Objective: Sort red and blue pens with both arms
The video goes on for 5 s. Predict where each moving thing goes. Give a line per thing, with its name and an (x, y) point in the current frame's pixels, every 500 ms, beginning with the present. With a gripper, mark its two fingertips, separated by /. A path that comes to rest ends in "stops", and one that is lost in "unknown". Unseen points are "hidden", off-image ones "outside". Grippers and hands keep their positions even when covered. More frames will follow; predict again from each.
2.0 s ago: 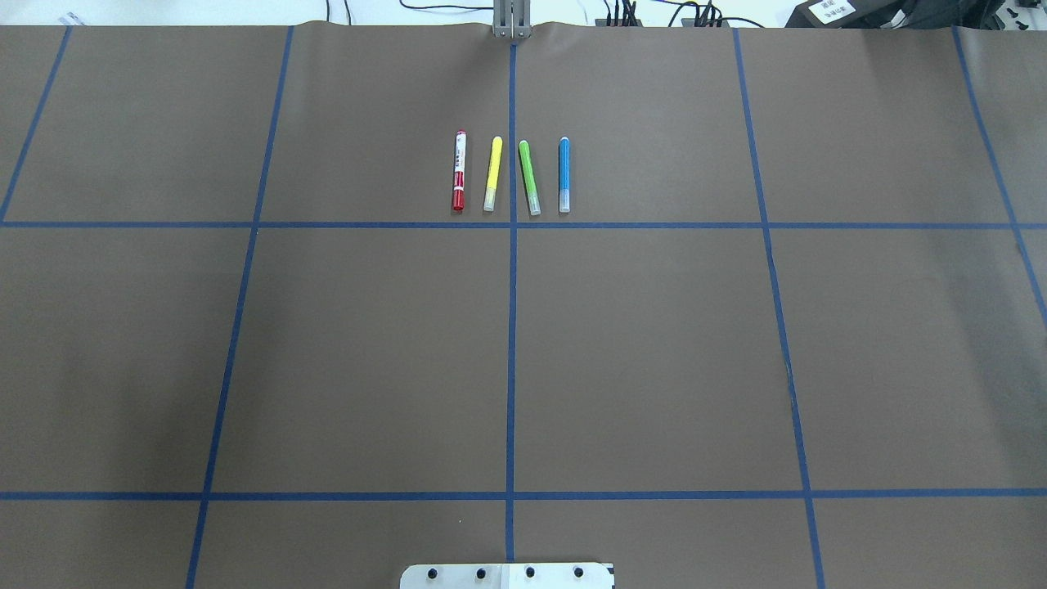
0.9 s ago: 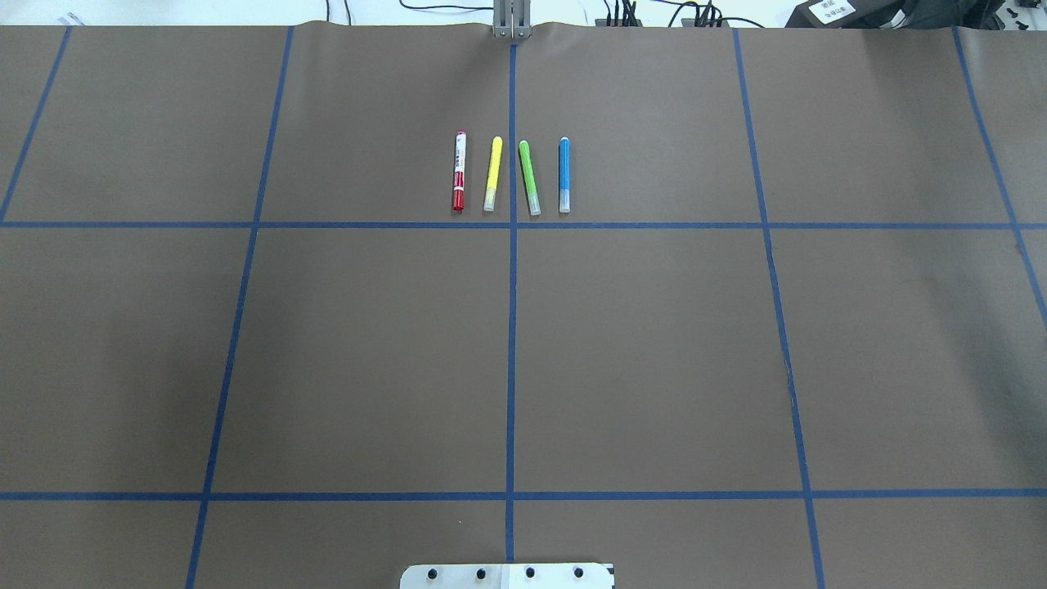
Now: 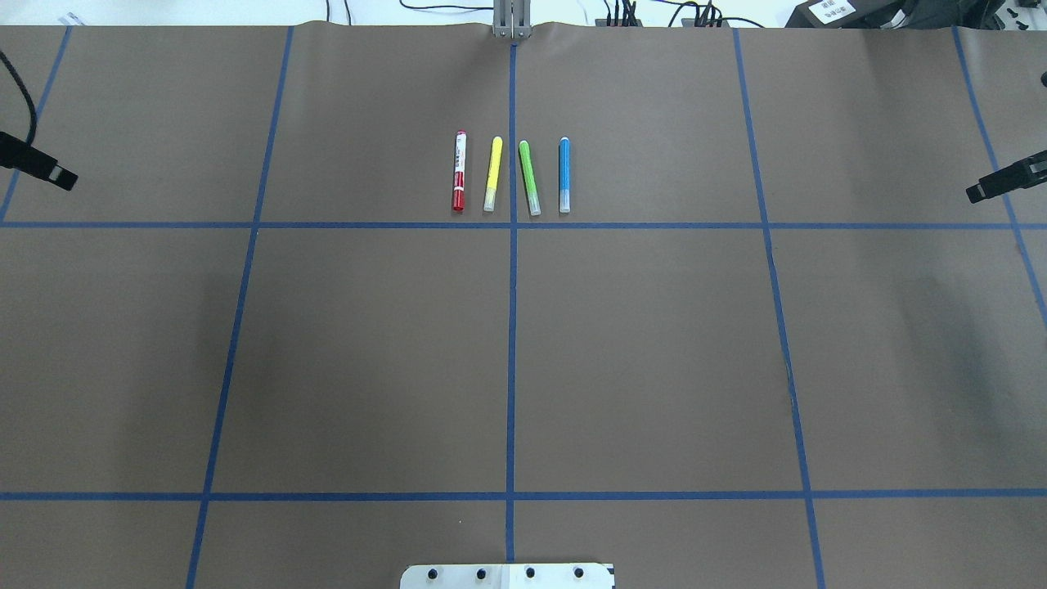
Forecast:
left gripper: (70, 188)/(77, 178) (220, 203)/(227, 193) (323, 204)/(333, 194) (421, 203)/(435, 193) (445, 197)/(464, 193) (447, 190)/(469, 188) (447, 192)/(470, 190) (449, 197)/(473, 197) stops
right gripper: (967, 191)/(972, 201) (914, 194)/(919, 204) (908, 197)/(912, 207) stops

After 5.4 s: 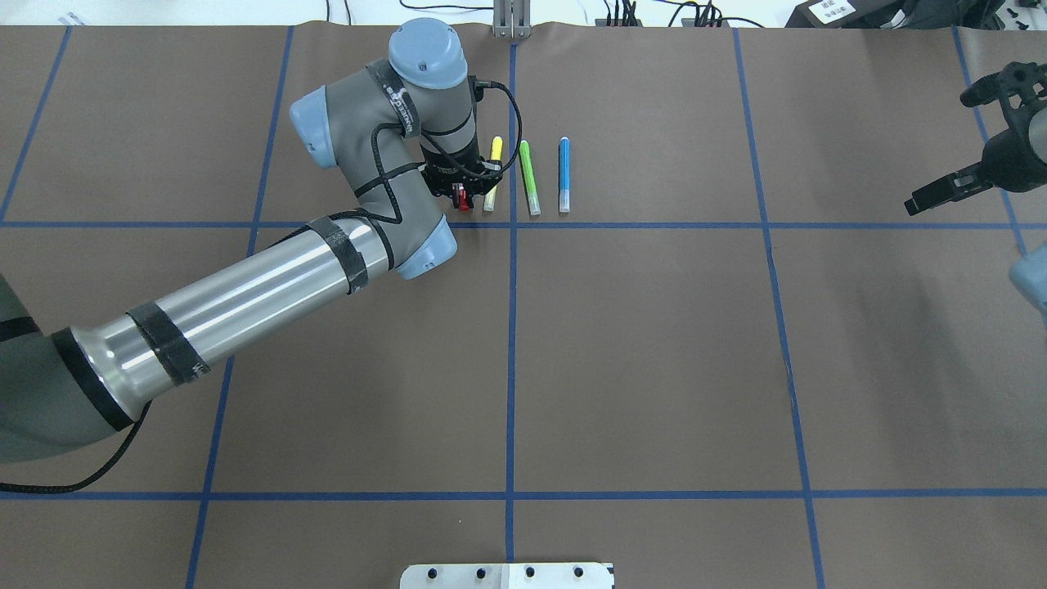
red and white marker pen: (463, 170) (462, 163) (428, 160) (310, 177) (111, 208) hidden hidden hidden hidden hidden hidden
left gripper: (456, 201)/(471, 201) (456, 195)/(470, 195) (419, 194)/(434, 195) (292, 217)/(306, 220) (77, 242)/(91, 249) outside outside outside outside outside outside

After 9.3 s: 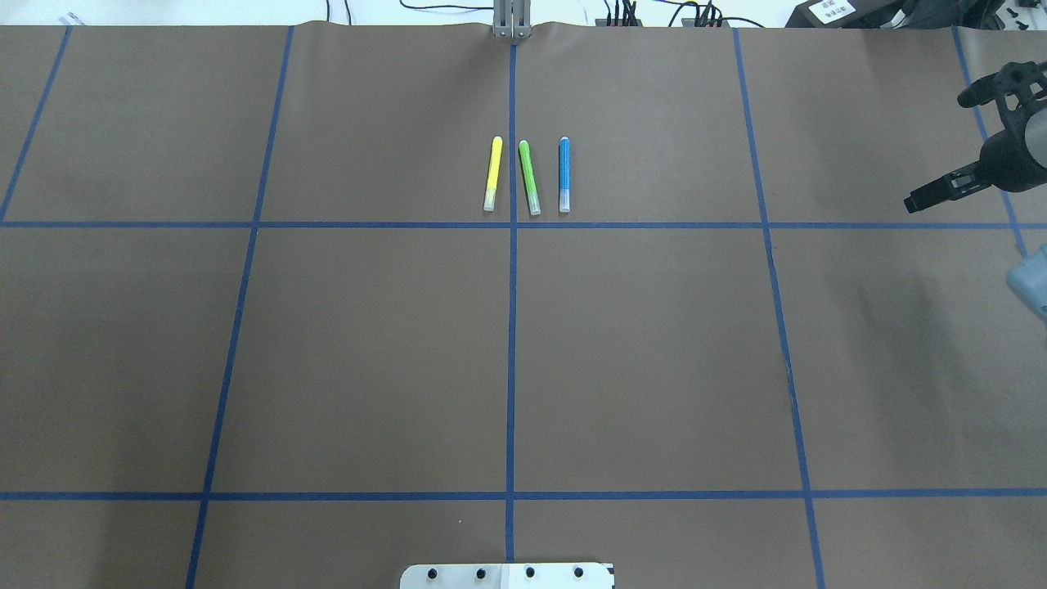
right gripper: (905, 201)/(910, 211) (902, 201)/(907, 213) (900, 202)/(904, 214) (895, 203)/(899, 214) (856, 202)/(861, 212) (718, 200)/(722, 210) (604, 199)/(616, 205) (556, 200)/(577, 203) (552, 204)/(580, 207) stops

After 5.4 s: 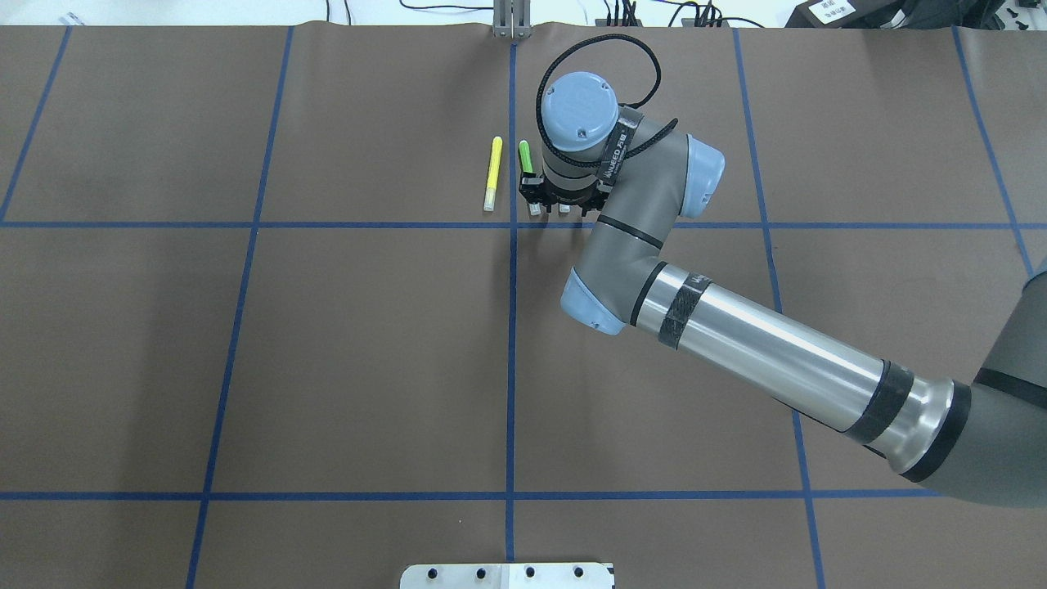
blue pen: (564, 175) (564, 175) (561, 175) (561, 175) (563, 171) (576, 152) (620, 139) (717, 124) (915, 117) hidden hidden
right gripper: (550, 209)/(582, 211) (551, 209)/(579, 210) (552, 206)/(571, 206) (553, 208)/(568, 208) (555, 204)/(570, 204) (568, 188)/(582, 189) (613, 178)/(628, 179) (718, 163)/(732, 163) outside outside outside

